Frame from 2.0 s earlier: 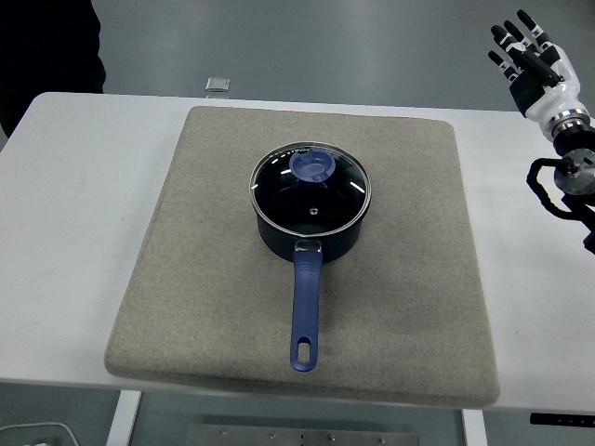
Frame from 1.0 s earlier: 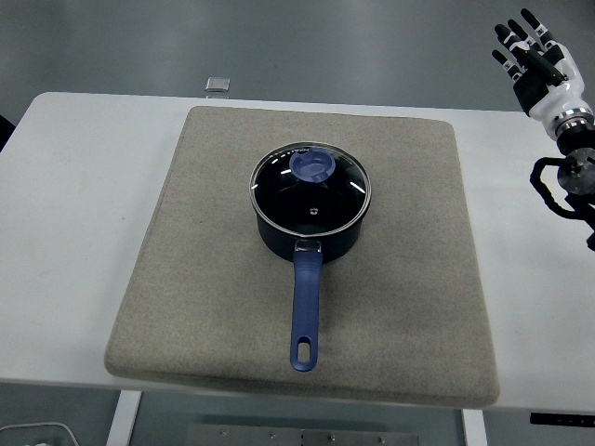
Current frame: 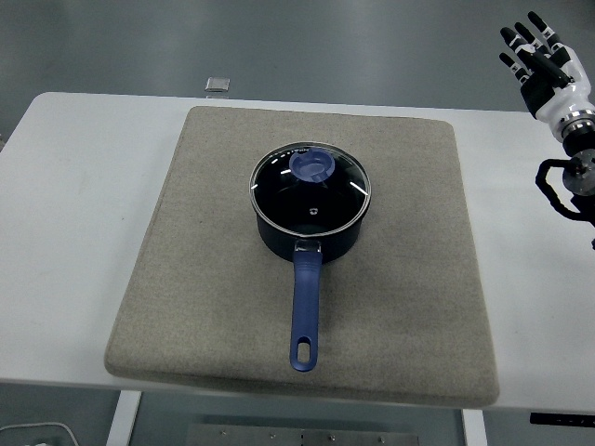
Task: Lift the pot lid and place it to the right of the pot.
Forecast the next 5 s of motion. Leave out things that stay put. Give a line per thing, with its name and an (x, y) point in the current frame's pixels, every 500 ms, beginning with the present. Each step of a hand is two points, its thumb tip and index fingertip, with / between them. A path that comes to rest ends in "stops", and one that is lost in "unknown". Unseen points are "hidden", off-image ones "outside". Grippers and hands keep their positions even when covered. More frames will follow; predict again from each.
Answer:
white and black robot hand: (504, 31)/(531, 14) (495, 25)/(516, 0) (497, 5)/(509, 0) (462, 27)/(455, 0) (415, 72)/(385, 13) (386, 124)/(331, 48) (374, 147)/(316, 78) (359, 166)/(300, 104) (350, 183)/(288, 126) (339, 187)/(276, 133) (333, 194)/(270, 143)

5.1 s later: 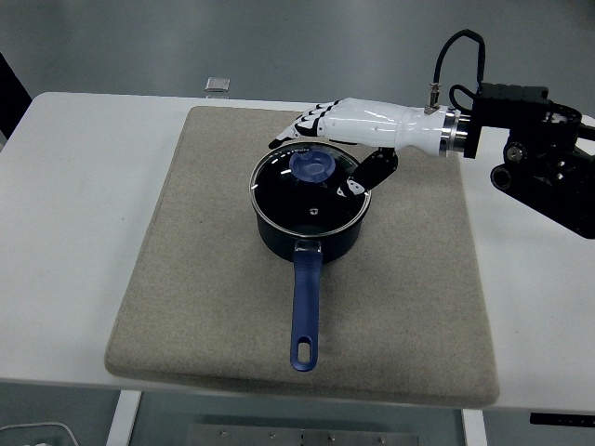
white and black robot hand: (333, 195)/(270, 146) (341, 192)/(277, 150) (347, 188)/(283, 149) (336, 191)/(273, 151) (333, 191)/(271, 152) (329, 190)/(271, 155) (325, 190)/(271, 161) (323, 191)/(273, 168) (322, 191)/(277, 174) (322, 190)/(277, 172) (324, 184)/(280, 165)

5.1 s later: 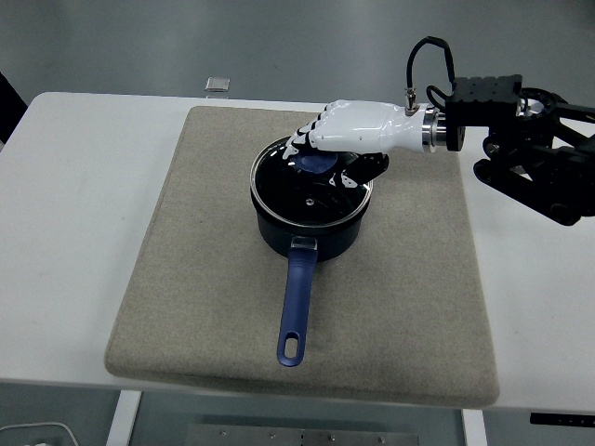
glass lid with blue knob: (311, 180) (313, 174) (331, 144) (374, 111) (413, 115) (429, 139) (430, 161) (432, 167) (431, 173) (428, 176) (426, 176)
white and black robot hand: (324, 183)/(281, 163) (325, 176)/(282, 157) (339, 144)/(300, 128) (376, 109)/(345, 95) (414, 113)/(386, 99) (429, 138)/(401, 123) (430, 159)/(403, 146) (431, 165)/(404, 151) (432, 170)/(406, 156) (430, 174)/(404, 159) (431, 178)/(403, 152)

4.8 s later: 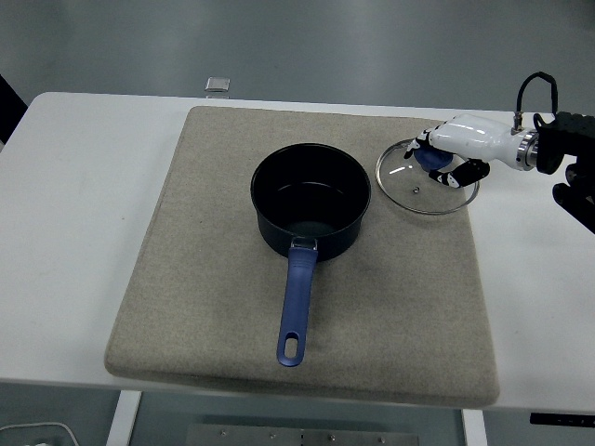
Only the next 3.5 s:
white and black robot hand: (430, 174)/(404, 158) (434, 183)/(401, 145) (440, 152)/(402, 103) (400, 105)/(363, 46) outside outside (434, 4)/(464, 0) (448, 7)/(478, 0)

